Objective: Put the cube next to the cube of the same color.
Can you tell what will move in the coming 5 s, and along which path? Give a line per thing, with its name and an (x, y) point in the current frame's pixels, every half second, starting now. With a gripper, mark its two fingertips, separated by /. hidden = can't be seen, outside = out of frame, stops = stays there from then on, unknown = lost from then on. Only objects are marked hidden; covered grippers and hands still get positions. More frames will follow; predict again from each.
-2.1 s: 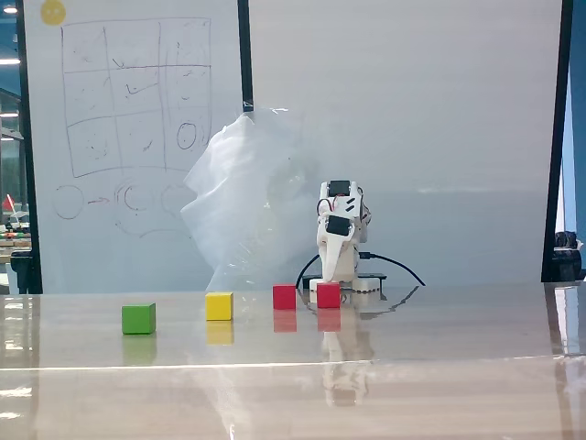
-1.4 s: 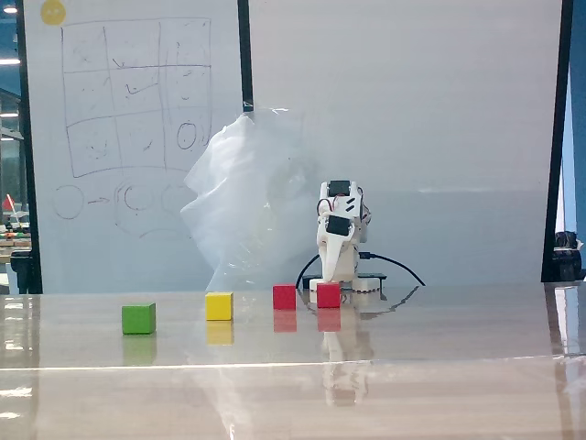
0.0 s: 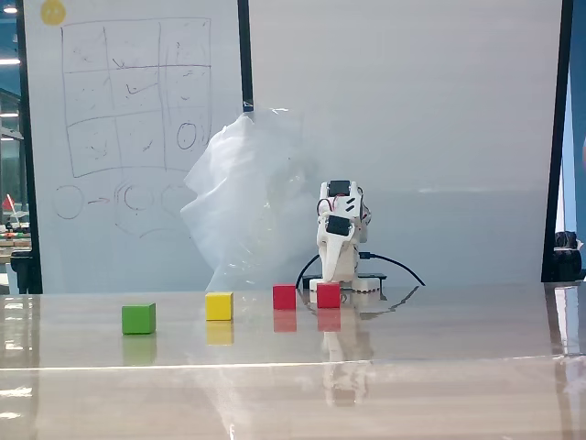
red cube: (328, 295) (328, 295) (328, 295) (328, 295) (328, 295) (328, 295) (328, 295) (328, 295) (326, 293) (320, 279) (308, 229)
robot gripper: (327, 280)/(328, 282) (327, 280)/(328, 282) (326, 260)/(326, 261) (326, 229)/(327, 232) (328, 202)/(329, 205) (329, 231)/(330, 235) (335, 269)/(336, 269) (335, 284)/(336, 284) (336, 298)/(336, 297) (329, 288)/(330, 285) (320, 238)/(321, 236)

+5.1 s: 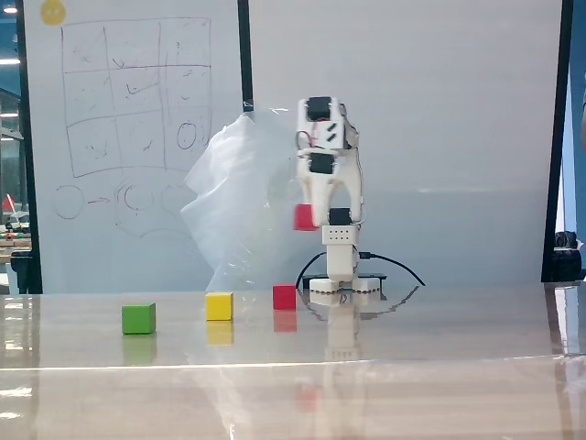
red cube: (306, 217) (244, 247) (254, 281) (252, 290) (254, 297) stops
robot gripper: (318, 225)/(320, 225) (250, 258)/(255, 255) (260, 291)/(266, 289) (259, 301)/(263, 299) (260, 308)/(266, 305) (267, 294)/(272, 292) (302, 228)/(305, 228) (336, 172)/(336, 174) (356, 175)/(355, 178) (338, 244)/(338, 245) (328, 285)/(329, 286)

